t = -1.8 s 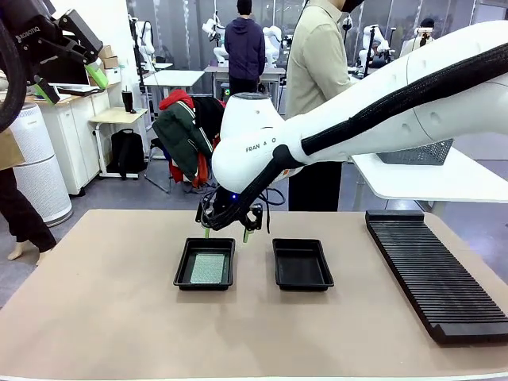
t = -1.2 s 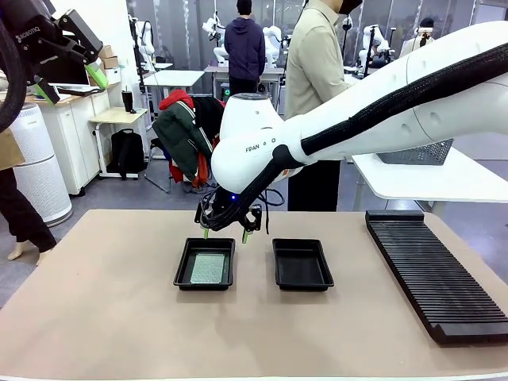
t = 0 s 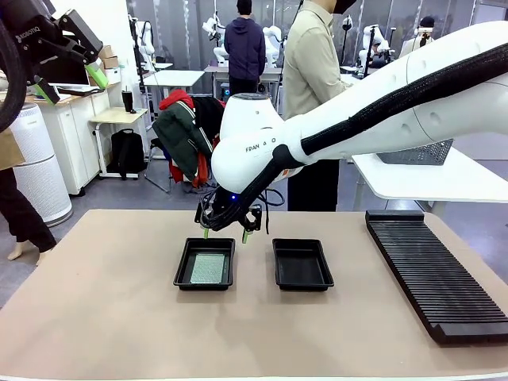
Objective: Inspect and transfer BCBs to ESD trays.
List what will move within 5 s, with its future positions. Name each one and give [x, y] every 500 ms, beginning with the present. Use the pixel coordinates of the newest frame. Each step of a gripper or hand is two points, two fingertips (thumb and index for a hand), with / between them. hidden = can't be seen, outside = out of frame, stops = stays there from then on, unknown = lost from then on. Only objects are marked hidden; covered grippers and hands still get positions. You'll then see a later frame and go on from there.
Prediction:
robot's left gripper: [103, 86]/[59, 101] [122, 119]/[78, 130] [149, 182]/[108, 189] [182, 222]/[143, 228] [195, 237]/[158, 241] [194, 245]/[161, 245] [195, 254]/[164, 253] [198, 257]/[167, 256] [198, 257]/[166, 256] [196, 257]/[168, 257] [191, 261]/[172, 261]
robot's right gripper: [242, 240]/[207, 235] [250, 229]/[217, 217] [267, 227]/[237, 207] [287, 227]/[260, 205] stops

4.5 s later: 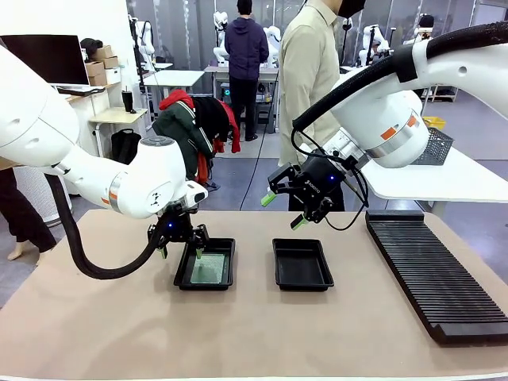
black plastic tray: [205, 264] [204, 264] [203, 264] [202, 264] [202, 264] [202, 264] [199, 259] [195, 254] [161, 251] [119, 247] [93, 250]
green circuit board: [208, 268] [207, 268] [206, 268] [205, 268] [205, 268] [205, 268] [202, 264] [198, 259] [165, 255] [124, 252] [98, 255]
robot's left gripper: [196, 257]/[168, 257] [191, 261]/[172, 261] [185, 262]/[179, 262] [183, 261]/[182, 261] [183, 262]/[182, 262] [183, 262]/[182, 262] [183, 260]/[182, 260] [179, 252]/[178, 253] [153, 247]/[152, 247] [107, 245]/[106, 245] [73, 247]/[72, 247]

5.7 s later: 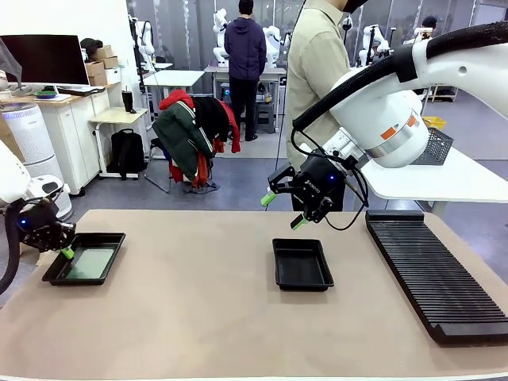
robot's left gripper: [69, 256]/[68, 257] [69, 261]/[68, 261] [69, 261]/[69, 261] [72, 260]/[66, 261] [75, 259]/[62, 261] [78, 247]/[48, 250] [73, 234]/[37, 234] [68, 217]/[30, 215] stops

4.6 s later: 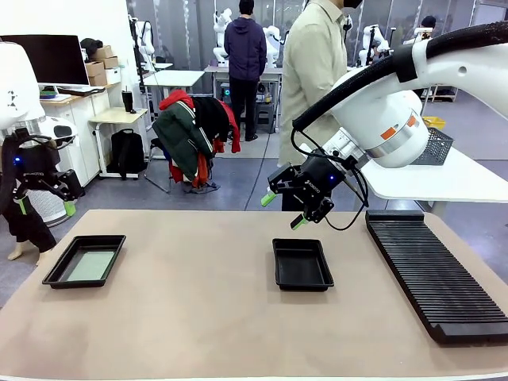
green circuit board: hidden hidden hidden [436, 220] [436, 250] [436, 263] stops
hand on the left: outside outside [291, 164]/[288, 172] [247, 195]/[243, 199] [243, 194]/[240, 197] [240, 196]/[236, 198] [237, 204]/[232, 208] [257, 204]/[252, 208] [292, 196]/[287, 199] [327, 187]/[322, 191] [339, 188]/[335, 191]
hand on the right: outside outside outside [437, 208]/[443, 213] [438, 241]/[443, 246] [429, 222]/[436, 227] [378, 192]/[386, 196] outside outside outside outside
robot's right gripper: [290, 227]/[263, 205] [290, 227]/[263, 205] [290, 227]/[263, 205] [290, 227]/[263, 205] [290, 227]/[263, 205] [290, 227]/[263, 205] [290, 227]/[263, 205] [291, 226]/[264, 205] [338, 209]/[312, 196] [416, 170]/[410, 170] [475, 150]/[497, 161]

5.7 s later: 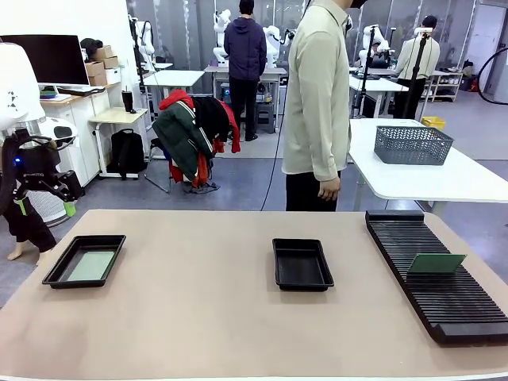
hand on the left: [337, 196]/[331, 200] [338, 200]/[332, 203] [340, 202]/[332, 206] [341, 203]/[329, 208] [341, 196]/[330, 203] [343, 189]/[333, 196] [337, 184]/[329, 189] [336, 179]/[329, 184] [337, 178]/[330, 183] [346, 184]/[336, 190] [341, 184]/[331, 189]
robot's right gripper: outside outside outside outside [478, 190]/[506, 218] [461, 213]/[483, 244] [452, 230]/[472, 259] [446, 240]/[465, 269] [442, 246]/[460, 274] stops

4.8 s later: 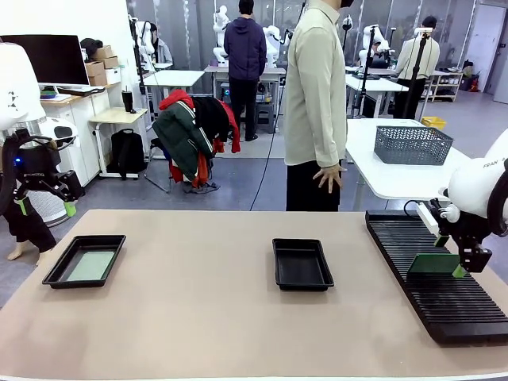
green circuit board: [436, 264] [436, 264] [436, 264] [436, 264] [436, 264] [436, 264] [436, 264] [440, 259] [450, 246] [461, 233] [479, 209]
hand on the left: [342, 187]/[330, 193] [340, 179]/[332, 184] [338, 179]/[331, 183] [338, 176]/[328, 181] [339, 177]/[333, 182] [340, 177]/[336, 181] [339, 175]/[335, 178] [338, 176]/[333, 180] stops
robot's right gripper: [439, 247]/[456, 274] [439, 247]/[455, 274] [439, 250]/[451, 271] [439, 256]/[448, 271] [440, 260]/[444, 267] [441, 263]/[441, 263] [441, 261]/[441, 262] [441, 261]/[441, 262] [441, 261]/[441, 262] [461, 237]/[462, 238] [506, 180]/[506, 181]

